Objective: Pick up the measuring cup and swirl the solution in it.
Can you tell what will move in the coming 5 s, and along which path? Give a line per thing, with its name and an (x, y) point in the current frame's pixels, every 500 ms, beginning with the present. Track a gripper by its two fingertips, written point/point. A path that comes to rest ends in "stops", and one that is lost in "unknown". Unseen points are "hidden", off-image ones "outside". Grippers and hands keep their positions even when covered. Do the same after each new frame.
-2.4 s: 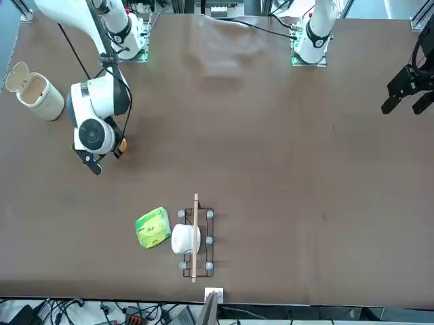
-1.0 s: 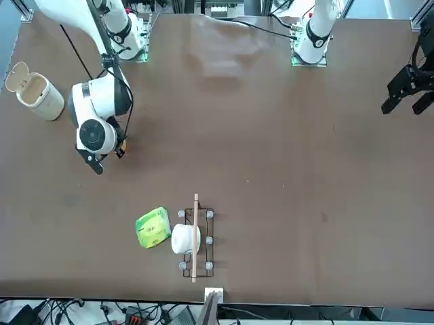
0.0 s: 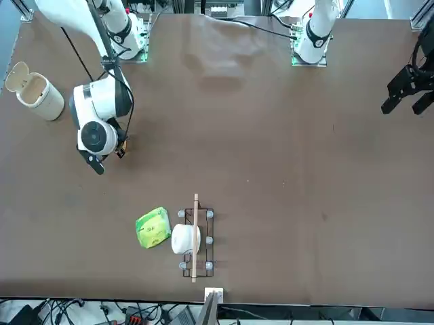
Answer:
thin stirring rod with red tip: hidden hidden hidden (119, 140) (115, 137) stops
left black gripper: (122, 157)/(118, 137) (122, 157)/(118, 137) (121, 157)/(118, 137) (120, 154)/(118, 136) (118, 145)/(116, 135) (117, 141)/(115, 135) (114, 142)/(113, 137) stops

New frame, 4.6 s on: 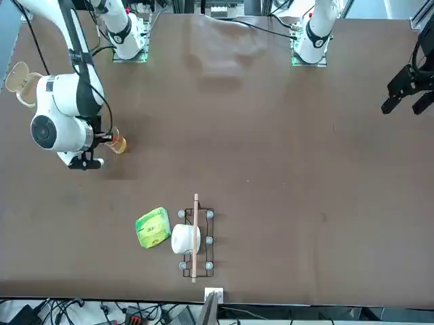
thin stirring rod with red tip: (111, 138) (113, 140) (114, 142) (116, 141) (117, 136) (118, 139) stops

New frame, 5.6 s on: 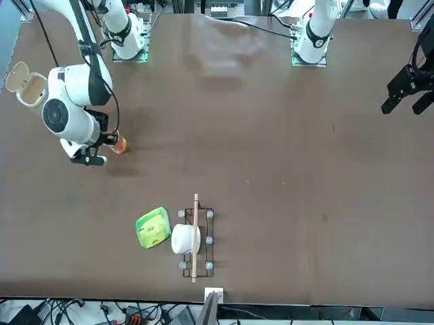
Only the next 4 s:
left black gripper: (117, 142)/(117, 137) (118, 138)/(118, 134) (116, 137)/(116, 132) (119, 137)/(119, 132) (123, 137)/(123, 132) (119, 138)/(118, 132) (111, 141)/(111, 133) (98, 140)/(98, 132) (75, 133)/(73, 127)

